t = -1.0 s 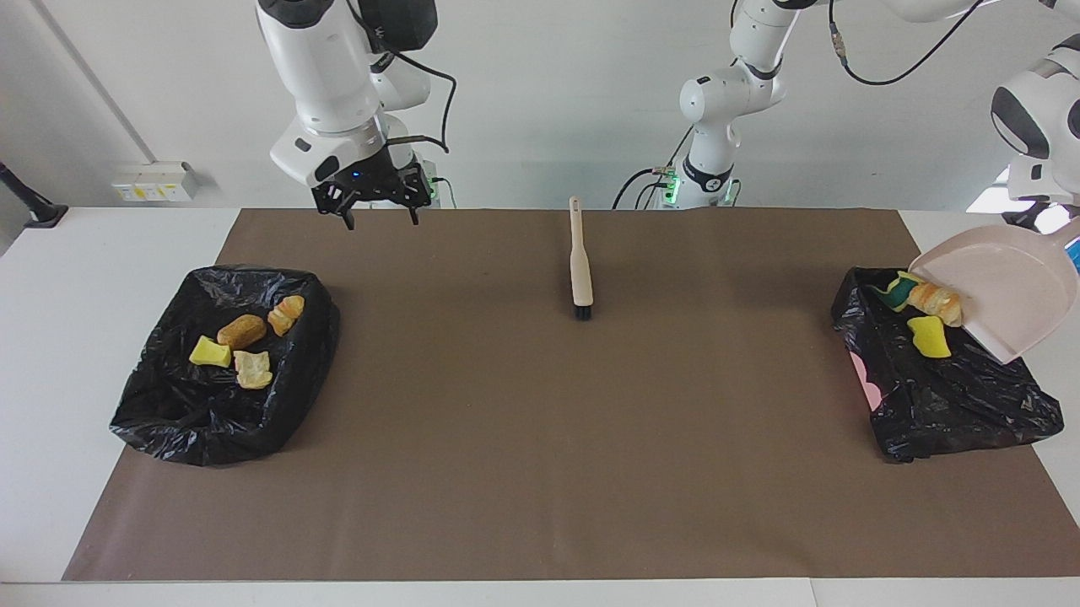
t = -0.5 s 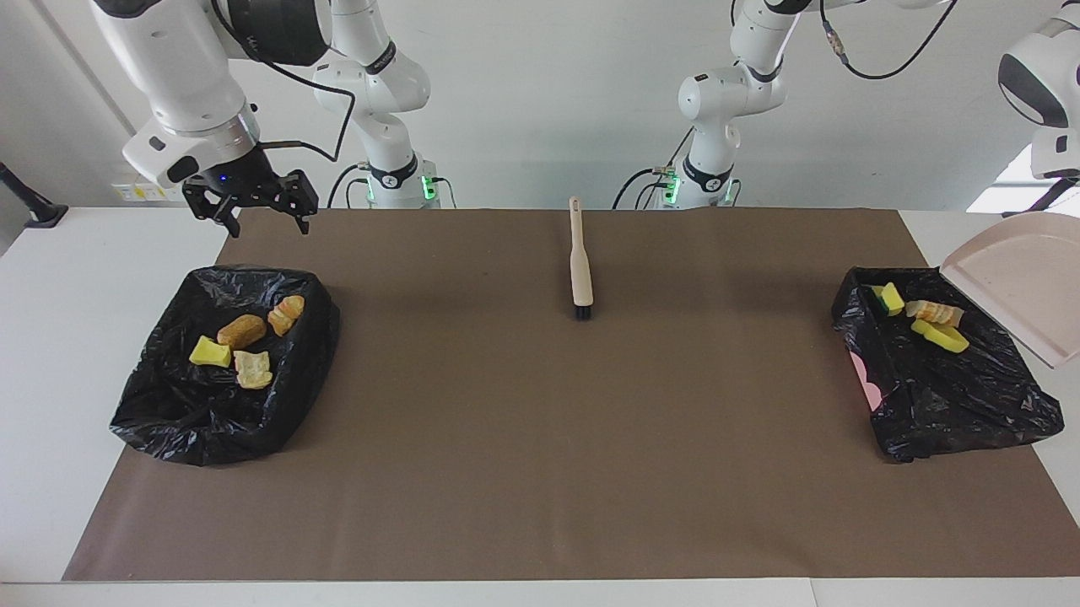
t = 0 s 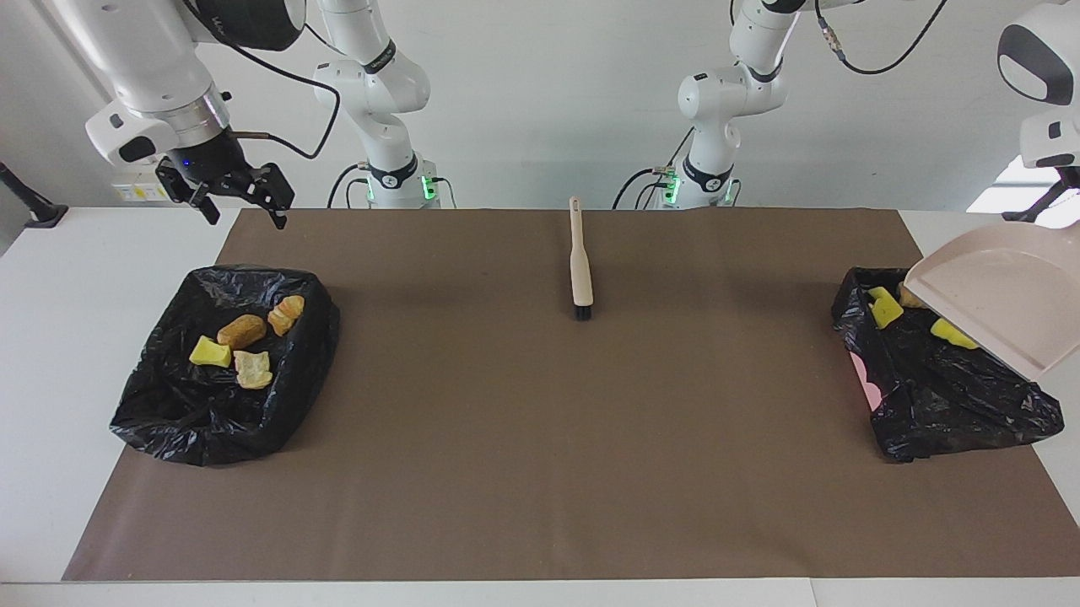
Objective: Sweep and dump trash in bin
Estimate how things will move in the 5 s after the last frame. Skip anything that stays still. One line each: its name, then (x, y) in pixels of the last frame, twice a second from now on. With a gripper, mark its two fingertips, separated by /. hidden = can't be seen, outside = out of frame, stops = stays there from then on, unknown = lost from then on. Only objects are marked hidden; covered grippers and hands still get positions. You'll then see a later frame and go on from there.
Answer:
pale pink dustpan: (1014, 293) (923, 340) (831, 367) (690, 399) (603, 411) (583, 409) stops
robot's left gripper: (1034, 219)/(1059, 227) (891, 252)/(914, 252) (765, 286)/(784, 286) (647, 327)/(664, 330) (600, 339)/(616, 343) (591, 335)/(606, 339) (589, 335)/(604, 338) (581, 335)/(606, 340) (601, 333)/(647, 338) (677, 327)/(725, 326) (750, 309)/(798, 308)

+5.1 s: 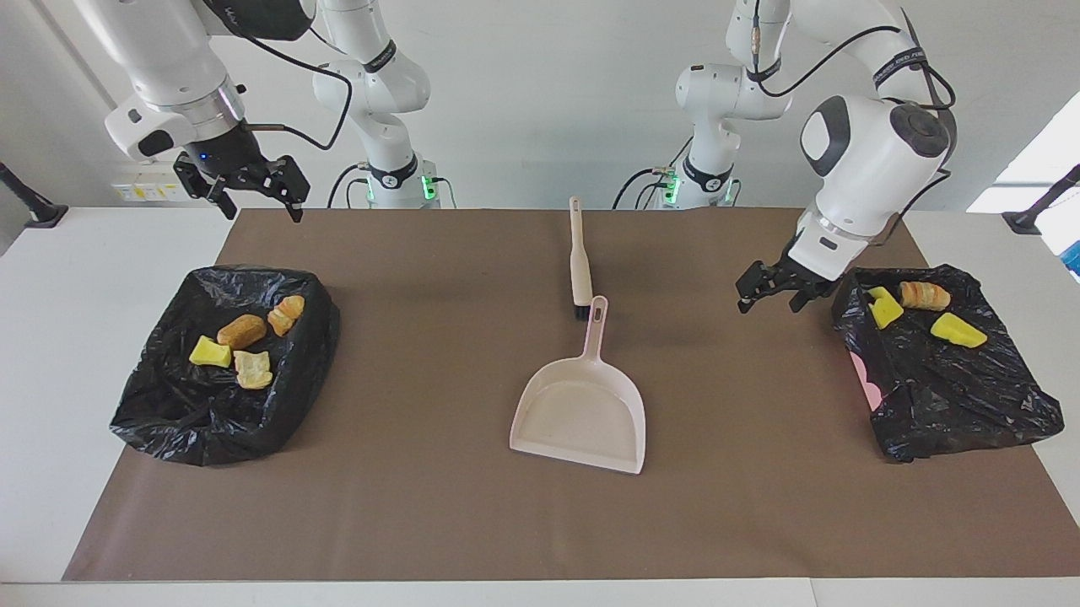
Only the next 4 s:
robot's left gripper: (767, 308)/(816, 307) (806, 289)/(860, 287) (831, 254)/(890, 251) (824, 209)/(884, 207) (823, 203)/(882, 201) (833, 203)/(891, 200) (824, 203)/(883, 200) (821, 196)/(880, 192) (824, 195)/(885, 194)

